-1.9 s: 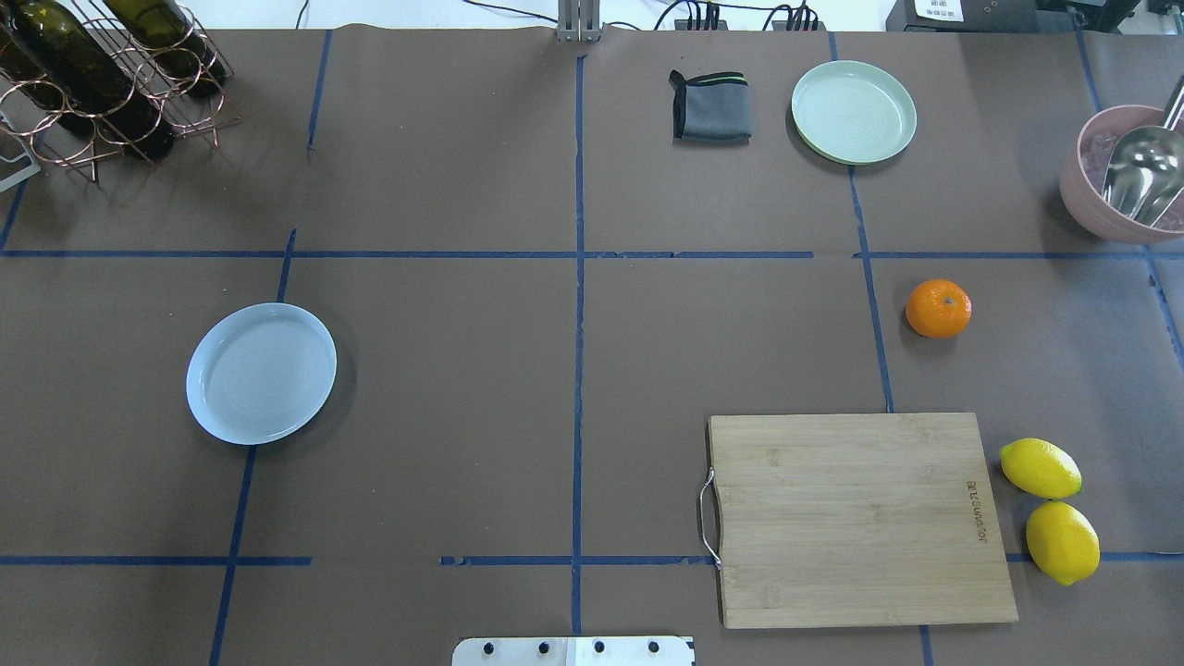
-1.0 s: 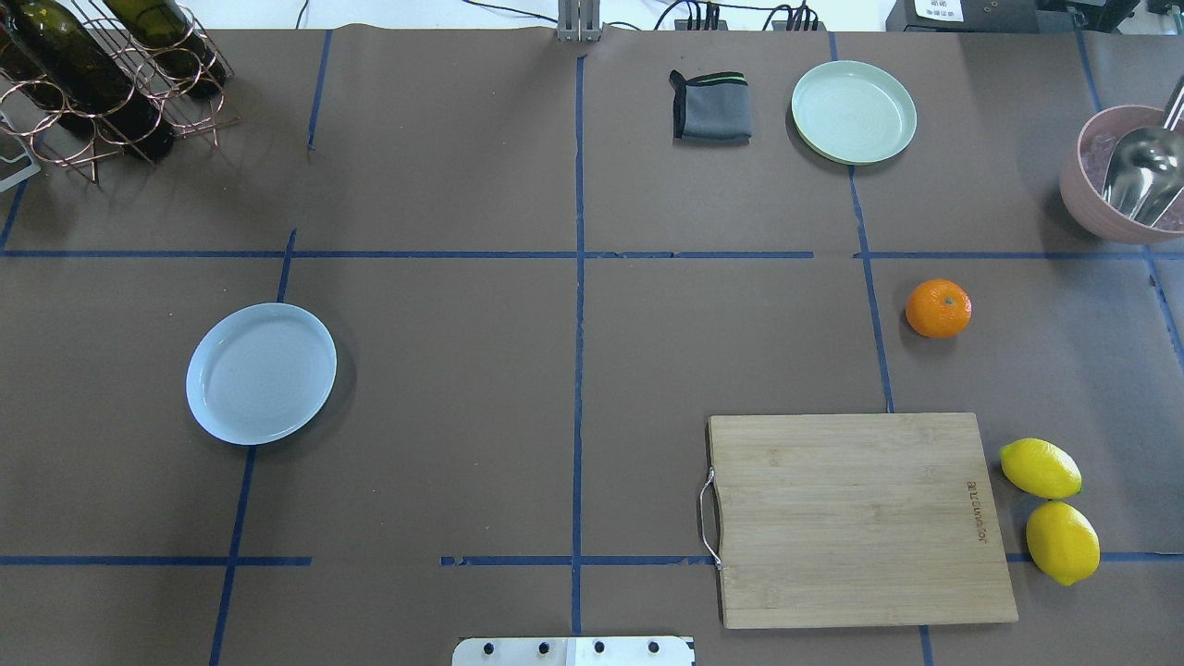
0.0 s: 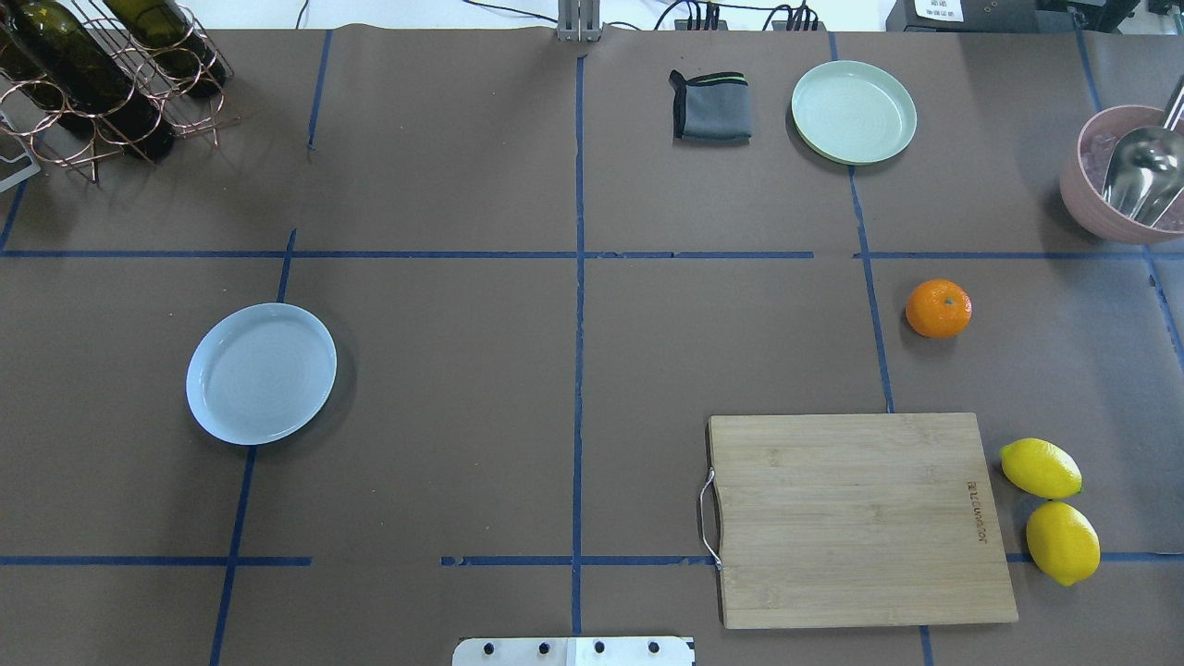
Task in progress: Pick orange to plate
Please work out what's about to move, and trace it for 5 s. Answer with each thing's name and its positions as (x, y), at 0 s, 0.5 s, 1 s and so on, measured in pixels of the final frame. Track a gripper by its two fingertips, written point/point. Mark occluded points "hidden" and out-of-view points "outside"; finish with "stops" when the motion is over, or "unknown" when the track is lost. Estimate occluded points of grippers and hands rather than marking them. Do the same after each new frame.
light blue plate: (261, 374) (261, 374) (261, 374) (261, 374) (261, 374) (270, 370) (318, 347) (437, 296) (547, 282) (578, 296) (581, 306)
robot's left gripper: outside outside/(44, 267) (92, 310)/(136, 313) (166, 358)/(200, 355) (188, 369)/(221, 366) (212, 366)/(213, 366) (268, 335)/(270, 335) (426, 272)/(427, 272) (503, 273)/(504, 272) (515, 292)/(517, 292) (510, 302)/(531, 302)

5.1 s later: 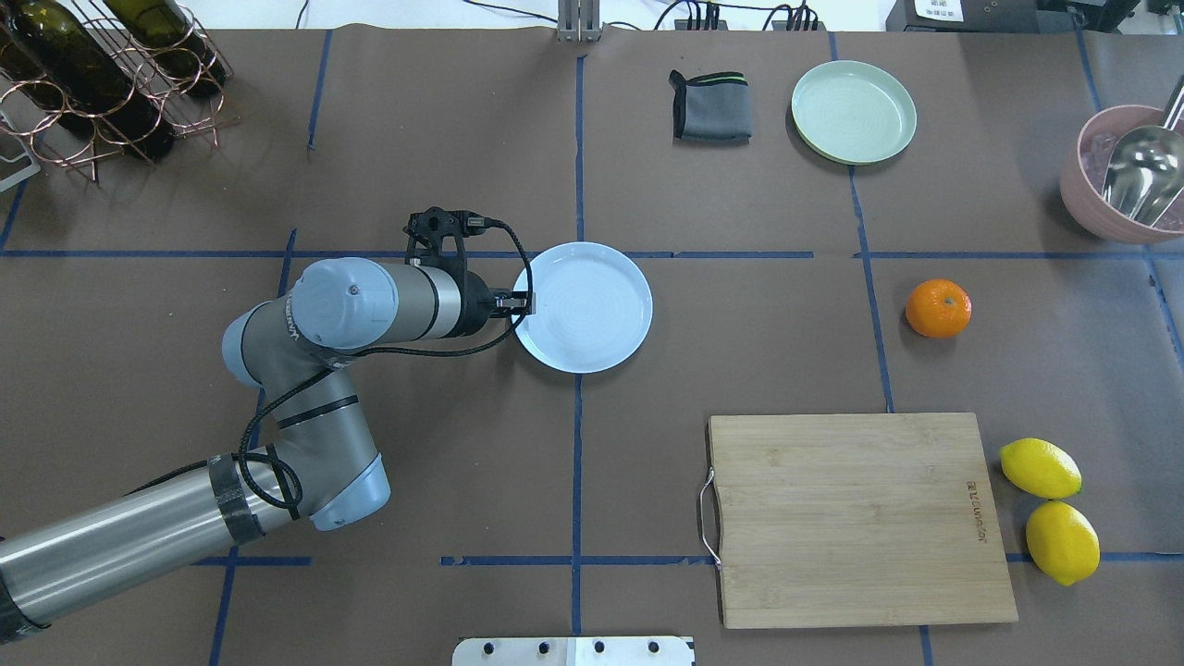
orange: (938, 309) (938, 309) (938, 309) (938, 309) (938, 309) (938, 309) (938, 309) (938, 309) (938, 309) (938, 309) (848, 288)
robot's left gripper: (508, 302)/(534, 302) (457, 263)/(517, 272) (248, 186)/(313, 214) outside/(33, 230) outside outside outside stops
robot's right gripper: outside outside outside outside (1121, 234)/(1178, 207) (1015, 259)/(1076, 234) (933, 289)/(993, 266) (914, 300)/(972, 278) (909, 314)/(966, 291) (907, 321)/(960, 299) (834, 291)/(883, 278)

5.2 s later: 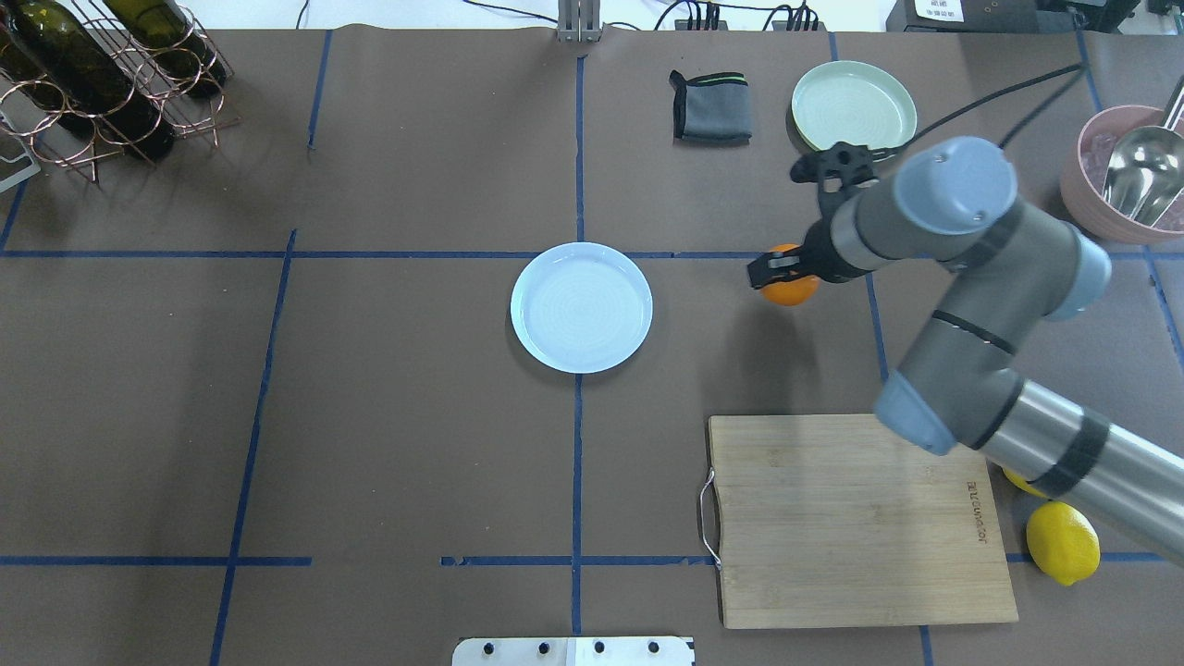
orange: (788, 274) (667, 283) (588, 301) (578, 309) stops
robot's right gripper: (762, 282)/(812, 273) (608, 283)/(662, 281) (560, 307)/(614, 306) (552, 311)/(606, 310) (554, 276)/(620, 275) (693, 196)/(763, 183) (936, 160)/(1001, 129) outside outside outside outside

